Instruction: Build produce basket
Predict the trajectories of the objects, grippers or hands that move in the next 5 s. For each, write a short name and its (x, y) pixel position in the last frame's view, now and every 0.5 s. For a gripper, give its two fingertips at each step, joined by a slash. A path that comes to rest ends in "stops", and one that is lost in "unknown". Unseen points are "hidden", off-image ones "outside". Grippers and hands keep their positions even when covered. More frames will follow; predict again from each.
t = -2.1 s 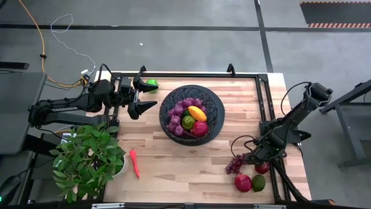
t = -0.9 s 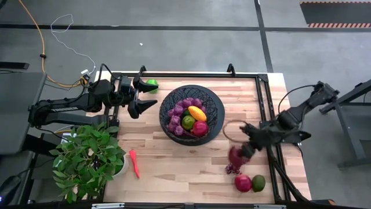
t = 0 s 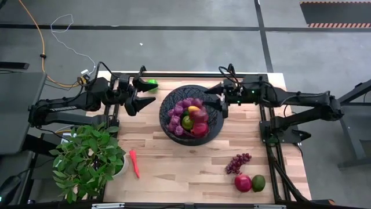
dark red onion: (199, 116) (198, 99) (205, 103) stops
robot's left gripper: (157, 85)/(156, 98) (158, 84)/(157, 97) (158, 84)/(157, 97) (158, 84)/(157, 97) (150, 73)/(161, 80) (148, 80)/(160, 86) (147, 81)/(159, 87) (145, 78)/(158, 82) (145, 83)/(157, 84) (147, 86)/(159, 86) (150, 85)/(159, 85)

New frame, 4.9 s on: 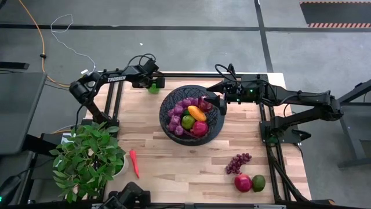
bright green lime: (154, 87) (161, 82) (169, 85) (174, 97) (173, 97) (179, 93) (187, 91) (192, 91) stops
robot's left gripper: (149, 86)/(159, 86) (160, 63)/(167, 67) (166, 82)/(166, 93) (175, 90)/(175, 100) (173, 93)/(174, 103) (174, 87)/(179, 95) (186, 83)/(192, 92) (189, 88)/(195, 96) (190, 88)/(196, 97) (187, 85)/(195, 95) (173, 72)/(179, 84)

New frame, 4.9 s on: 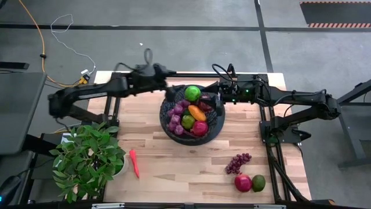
robot's left gripper: (177, 74)/(184, 86) (161, 82)/(161, 97) (160, 88)/(162, 104) stops
robot's right gripper: (200, 98)/(201, 90) (199, 97)/(201, 88) (199, 97)/(201, 89) (199, 97)/(201, 89) (204, 110)/(207, 104) (231, 151)/(235, 144) (242, 167)/(249, 162) (242, 180)/(253, 171) (238, 187)/(249, 178) stops

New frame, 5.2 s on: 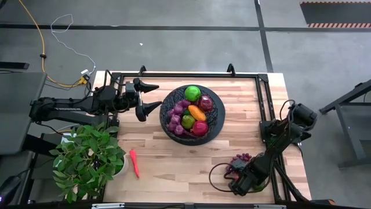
red pomegranate: (242, 182) (231, 165) (197, 113) (192, 104) (192, 105) (193, 109) (209, 114) stops
robot's right gripper: (238, 186)/(248, 177) (229, 172)/(233, 161) (193, 116)/(197, 104) (193, 111)/(193, 99) (194, 110)/(193, 98) (194, 115)/(195, 104) (207, 120)/(212, 109) (208, 121)/(212, 110) (208, 121)/(212, 110) (208, 121)/(213, 108) (211, 108)/(215, 94)

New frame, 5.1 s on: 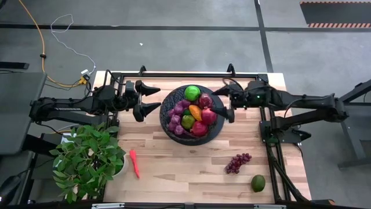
dark green avocado: (258, 183) (258, 183) (258, 183) (258, 183) (258, 183) (258, 183) (258, 183) (257, 184) (248, 175) (206, 124) (201, 92)
robot's right gripper: (210, 109)/(212, 94) (209, 110)/(208, 96) (209, 110)/(208, 96) (215, 132)/(215, 128) (244, 170)/(257, 167) (251, 183)/(267, 180) (249, 185)/(264, 181) (251, 185)/(264, 181) (244, 186)/(252, 180) (202, 126)/(203, 121) (200, 94)/(201, 83)

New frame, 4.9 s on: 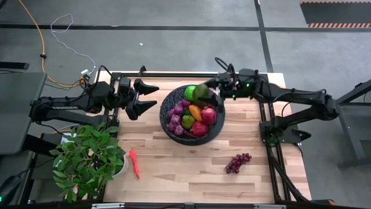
dark green avocado: (201, 93) (202, 87) (202, 87) (181, 91) (178, 94) (179, 96) (178, 97) stops
robot's right gripper: (199, 98)/(199, 88) (200, 92)/(201, 80) (200, 91)/(201, 80) (176, 95)/(180, 85) (172, 95)/(178, 88) (174, 98)/(180, 90) (175, 99)/(182, 90) (178, 96)/(185, 85) (192, 106)/(196, 94) (201, 101)/(203, 88) (201, 99)/(203, 86)

